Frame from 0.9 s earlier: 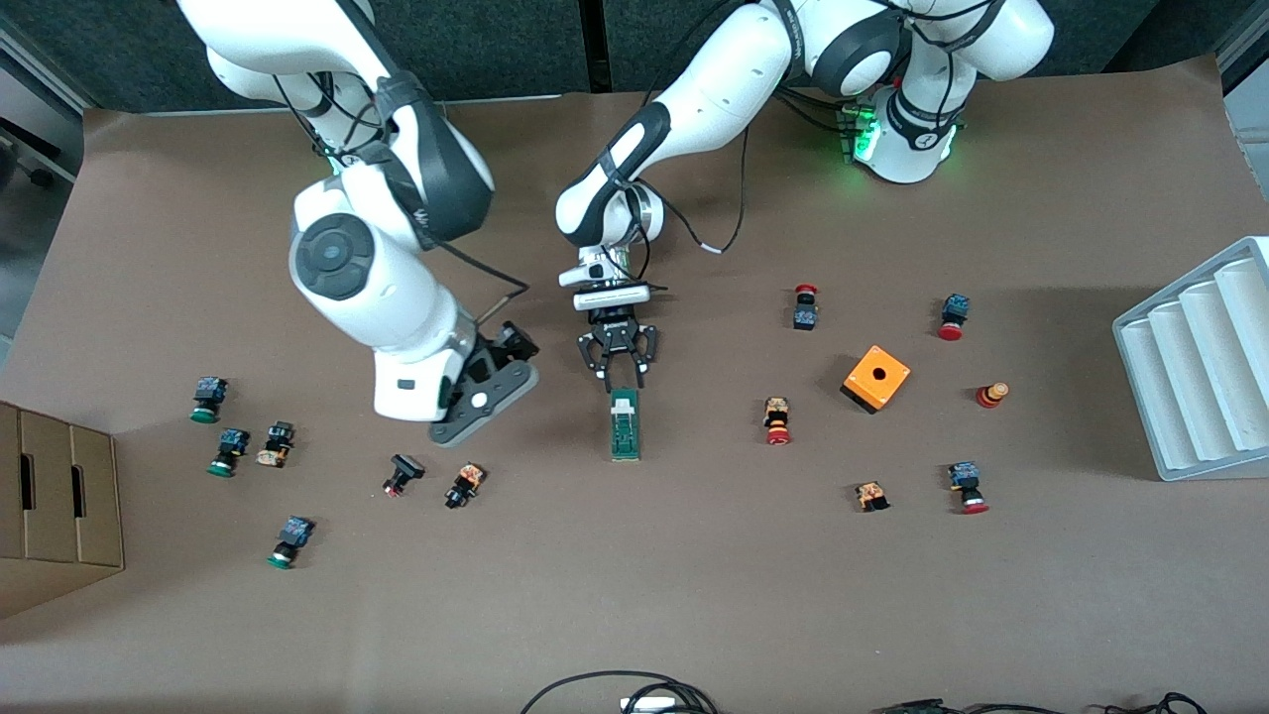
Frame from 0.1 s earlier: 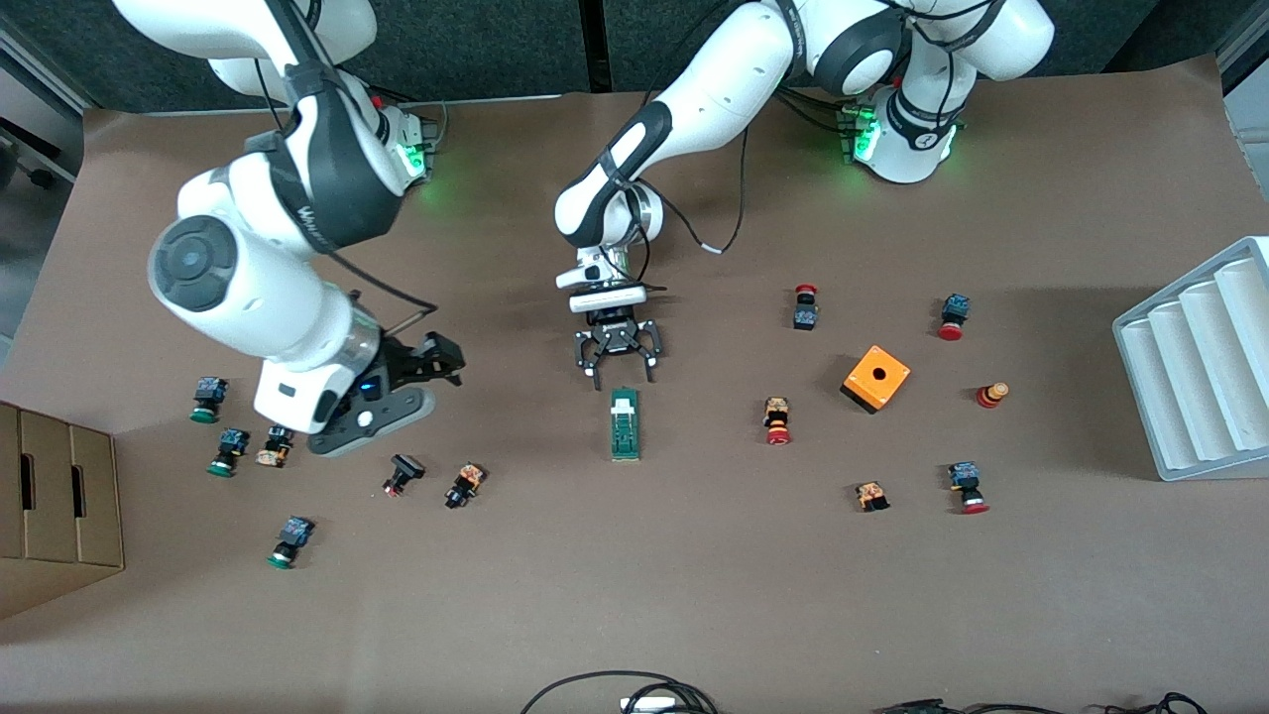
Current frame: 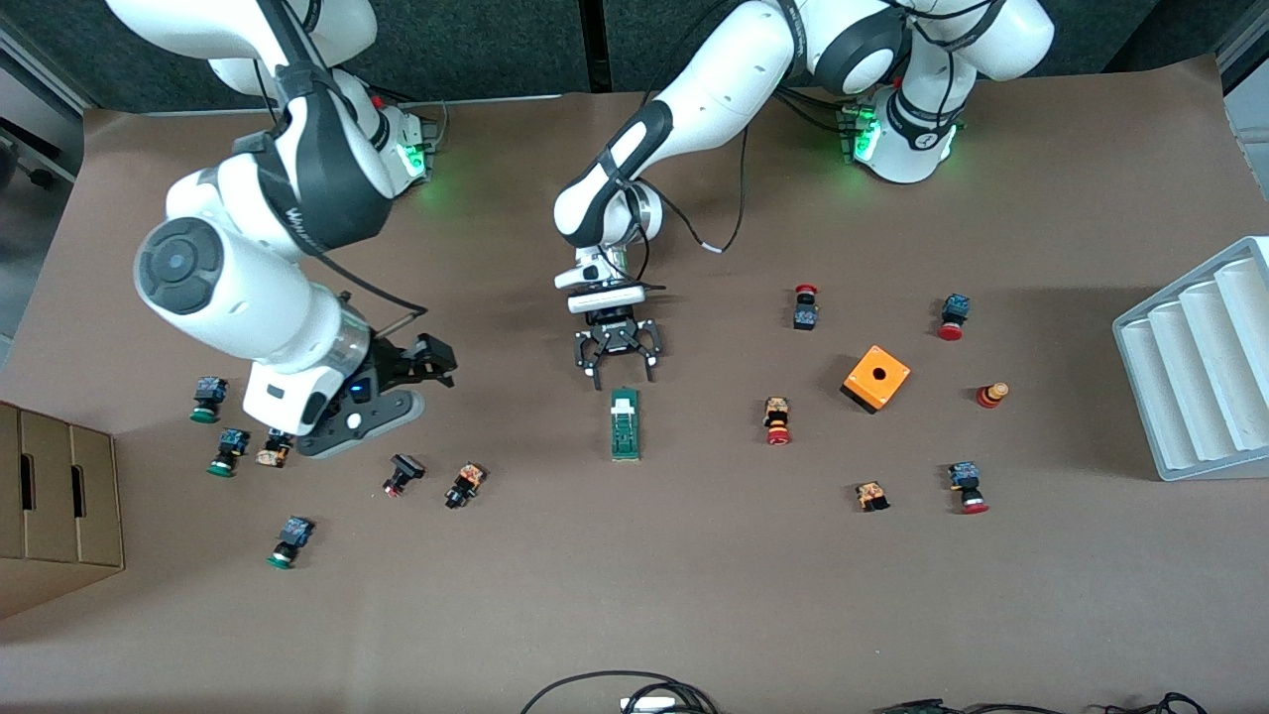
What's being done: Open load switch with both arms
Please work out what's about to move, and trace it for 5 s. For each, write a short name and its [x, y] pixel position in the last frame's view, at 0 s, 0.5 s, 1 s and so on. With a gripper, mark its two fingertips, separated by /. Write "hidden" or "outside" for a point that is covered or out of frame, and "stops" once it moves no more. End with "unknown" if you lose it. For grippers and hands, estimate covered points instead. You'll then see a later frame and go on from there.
robot's left gripper: [601, 393]/[649, 384] [600, 383]/[648, 370] [605, 375]/[653, 365] [624, 373]/[677, 372] [668, 381]/[734, 391] [784, 375]/[857, 390] [922, 381]/[1002, 390] [999, 332]/[1079, 335] [1046, 303]/[1128, 307] [1070, 307]/[1153, 308] [1078, 316]/[1161, 317]
robot's right gripper: [384, 410]/[447, 382] [331, 396]/[395, 378] [286, 402]/[350, 389] [241, 373]/[308, 363] [167, 350]/[234, 349] [135, 348]/[201, 350] [126, 351]/[196, 350] [117, 334]/[186, 331] [137, 349]/[208, 342] stops

